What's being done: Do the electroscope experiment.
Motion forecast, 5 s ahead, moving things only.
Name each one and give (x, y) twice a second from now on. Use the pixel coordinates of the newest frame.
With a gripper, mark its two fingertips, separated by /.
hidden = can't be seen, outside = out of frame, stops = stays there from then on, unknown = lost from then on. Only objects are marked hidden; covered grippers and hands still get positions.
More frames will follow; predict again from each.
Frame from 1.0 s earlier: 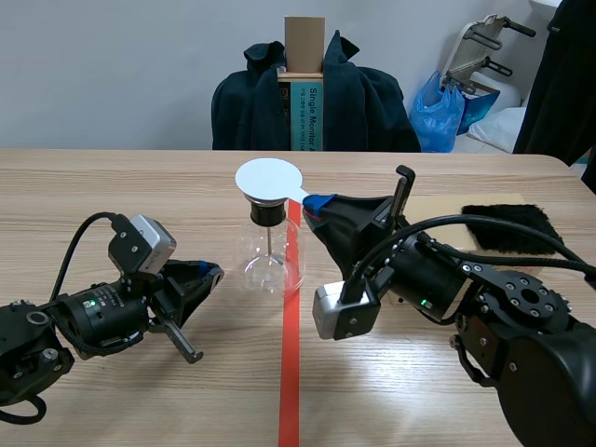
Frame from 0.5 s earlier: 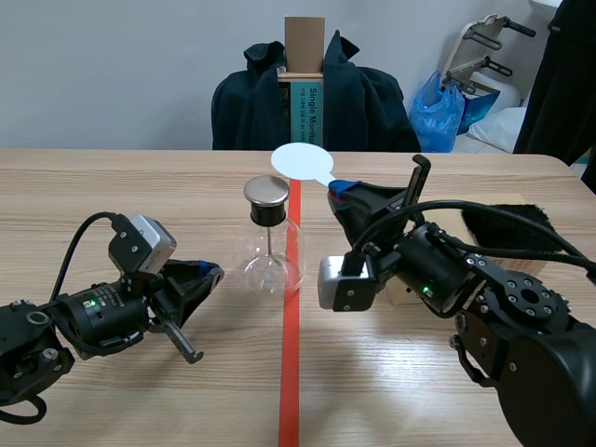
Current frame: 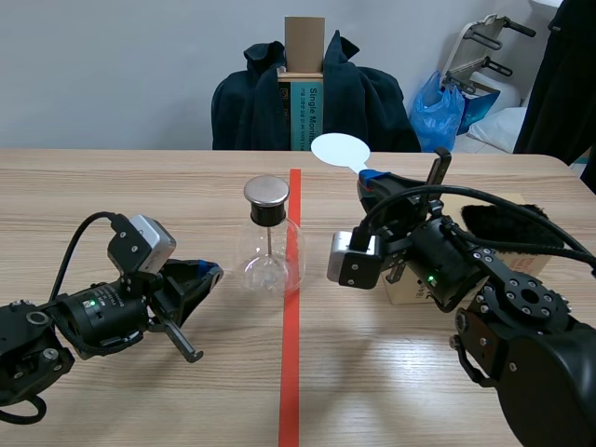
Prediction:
white round paddle with red-taped handle: (345, 155) (311, 169) (278, 183) (277, 187) (314, 177) (310, 179) (289, 191) (282, 195) (323, 159) (370, 155) (451, 213)
robot's left gripper: (218, 271)/(218, 271) (218, 271)/(218, 271) (218, 271)/(218, 271) (218, 271)/(218, 271) (218, 271)/(218, 271) (218, 271)/(218, 271) (218, 271)/(218, 271) (218, 271)/(218, 271) (218, 271)/(218, 271) (217, 271)/(217, 271) (179, 297)/(185, 305)
robot's right gripper: (363, 175)/(363, 174) (318, 196)/(319, 195) (305, 207)/(305, 206) (312, 206)/(312, 205) (341, 196)/(341, 195) (339, 198)/(339, 197) (314, 217)/(314, 216) (311, 219)/(312, 218) (355, 165)/(356, 164) (398, 173)/(399, 171) (476, 256)/(476, 255)

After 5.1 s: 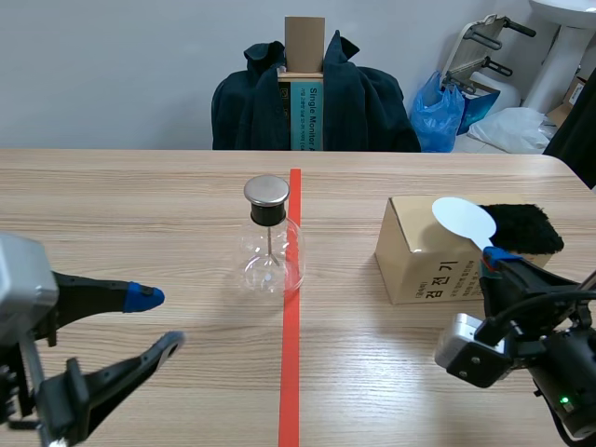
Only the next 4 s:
white round paddle with red-taped handle: (468, 225) (473, 210) (454, 215) (445, 217) (443, 287) (436, 393) (436, 411) (436, 418) (436, 418)
robot's left gripper: (164, 300)/(179, 326) (125, 274)/(183, 392) (109, 244)/(178, 338) (101, 237)/(174, 324) (101, 237)/(174, 324) (102, 247)/(174, 333) (102, 243)/(174, 329) (105, 245)/(176, 339) (105, 246)/(176, 343)
robot's right gripper: (490, 252)/(490, 251) (492, 236)/(493, 235) (461, 241)/(462, 239) (455, 244)/(496, 191) (464, 324)/(497, 264) (548, 358)/outside outside (531, 25)/outside (478, 59)/(574, 14)

